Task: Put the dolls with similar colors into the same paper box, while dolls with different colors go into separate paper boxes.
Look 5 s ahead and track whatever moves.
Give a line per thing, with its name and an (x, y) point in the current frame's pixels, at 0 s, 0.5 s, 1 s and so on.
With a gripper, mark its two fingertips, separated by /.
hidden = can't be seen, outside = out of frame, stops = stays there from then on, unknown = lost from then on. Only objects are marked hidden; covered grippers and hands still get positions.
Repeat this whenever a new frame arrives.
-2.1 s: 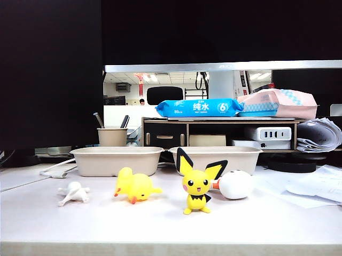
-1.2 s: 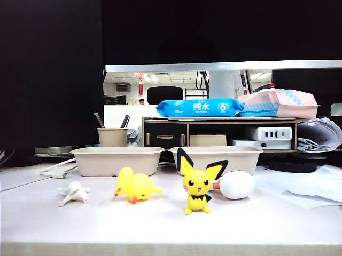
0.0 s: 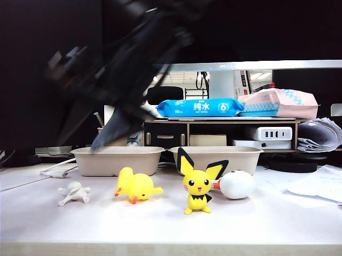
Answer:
small white figurine: (74, 194) (74, 194) (74, 194) (77, 192) (94, 178) (134, 150) (190, 131) (211, 138) hidden hidden hidden
robot's left gripper: outside outside outside outside outside (3, 121)/(3, 121) (6, 94)/(6, 94) (6, 95)/(6, 95) (8, 163)/(8, 163) stops
robot's right gripper: (60, 137)/(90, 146) (58, 184)/(94, 182) (52, 192)/(87, 189) (57, 198)/(81, 195) (64, 195)/(77, 194) (119, 139)/(127, 139) (191, 129)/(198, 128) (194, 135)/(212, 135) (140, 145)/(162, 148) (119, 173)/(152, 164) (117, 205)/(150, 191)

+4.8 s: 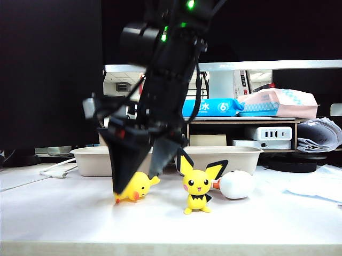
yellow doll with orange spots: (133, 186) (133, 186) (129, 182) (103, 128) (98, 119) (96, 149) (99, 159) hidden hidden hidden hidden
robot's left gripper: (8, 165)/(8, 165) (8, 165)/(8, 165) (8, 165)/(8, 165) outside outside outside (6, 146)/(6, 146) (39, 163)/(39, 163) stops
robot's right gripper: (116, 194)/(149, 181) (120, 200)/(142, 191) (122, 195)/(135, 189) (96, 140)/(110, 139) (89, 126)/(102, 124) (98, 134)/(115, 131) (119, 116)/(141, 115) (153, 89)/(178, 96) (181, 129)/(207, 133) (178, 170)/(207, 168) (185, 193)/(209, 187)

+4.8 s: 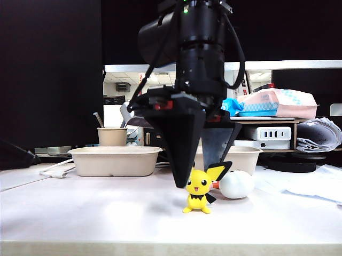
yellow Pichu doll with black ears: (200, 183) (196, 184) (193, 184) (169, 149) (144, 122) (133, 133) (130, 147) (127, 157) stops
robot's left gripper: (39, 164)/(39, 164) (39, 164)/(39, 164) (39, 164)/(39, 164) (28, 142)/(28, 142) (7, 94)/(7, 94) (4, 94)/(4, 94) (2, 95)/(2, 95) (33, 159)/(33, 159) (43, 210)/(43, 210) (40, 203)/(40, 203) (40, 202)/(40, 202)
robot's right gripper: (182, 189)/(210, 184) (191, 196)/(205, 192) (192, 195)/(202, 192) (164, 158)/(174, 157) (142, 122)/(150, 122) (128, 141)/(137, 140) (121, 140)/(137, 139) (149, 95)/(166, 96) (200, 126)/(219, 124) (212, 176)/(230, 169) (211, 182)/(230, 175)

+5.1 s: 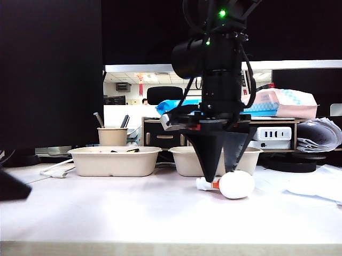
white round-headed doll: (229, 185) (240, 187) (235, 185) (217, 157) (221, 129) (215, 146) hidden hidden hidden hidden hidden
robot's left gripper: (38, 197)/(38, 197) (35, 175)/(35, 175) (35, 175)/(35, 175) (28, 143)/(28, 143) (21, 108)/(21, 108) (18, 92)/(18, 92) (1, 96)/(1, 96) outside outside stops
robot's right gripper: (211, 184)/(230, 177) (222, 199)/(239, 192) (220, 195)/(230, 191) (202, 163)/(212, 160) (210, 128)/(219, 127) (204, 148)/(216, 147) (204, 104)/(204, 104) (231, 16)/(231, 16) outside outside outside

